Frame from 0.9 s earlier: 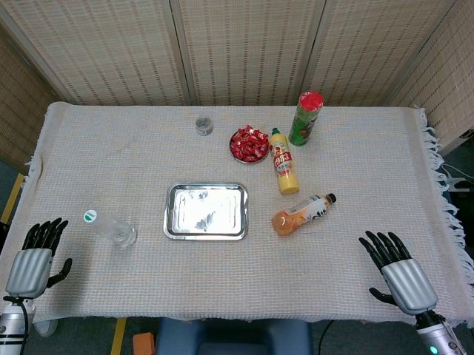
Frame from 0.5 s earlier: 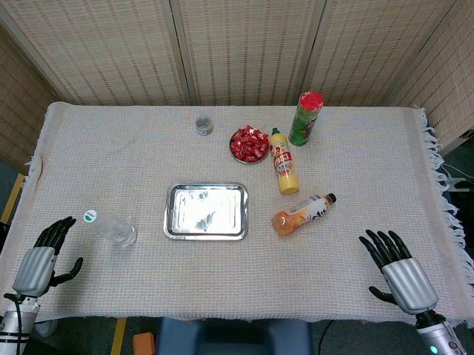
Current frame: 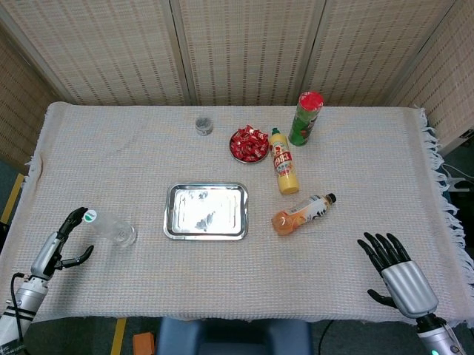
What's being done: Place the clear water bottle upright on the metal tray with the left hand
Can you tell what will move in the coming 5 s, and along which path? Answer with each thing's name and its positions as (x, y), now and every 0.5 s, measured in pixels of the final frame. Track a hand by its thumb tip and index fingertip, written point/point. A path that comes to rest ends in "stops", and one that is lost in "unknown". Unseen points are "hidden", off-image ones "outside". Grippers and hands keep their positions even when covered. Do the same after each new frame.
clear water bottle: (111, 228) (112, 227) (107, 221) (74, 206) (87, 209) (97, 210) (103, 212) (111, 215) (125, 218) (173, 217) (191, 213)
left robot hand: (93, 246)/(87, 209) (114, 239)/(108, 204) (114, 232)/(108, 201) (84, 216)/(75, 193) (98, 219)/(93, 197) (108, 221)/(105, 198) (114, 223)/(113, 197) (122, 227)/(124, 201) (132, 230)/(135, 206) (177, 228)/(179, 204) (196, 223)/(191, 198)

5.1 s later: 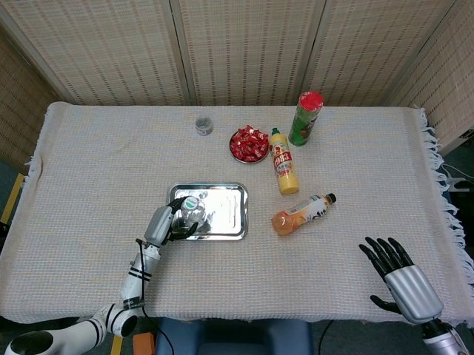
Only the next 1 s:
left robot hand: (197, 223)/(192, 197) (194, 225)/(184, 193) (164, 233)/(163, 198)

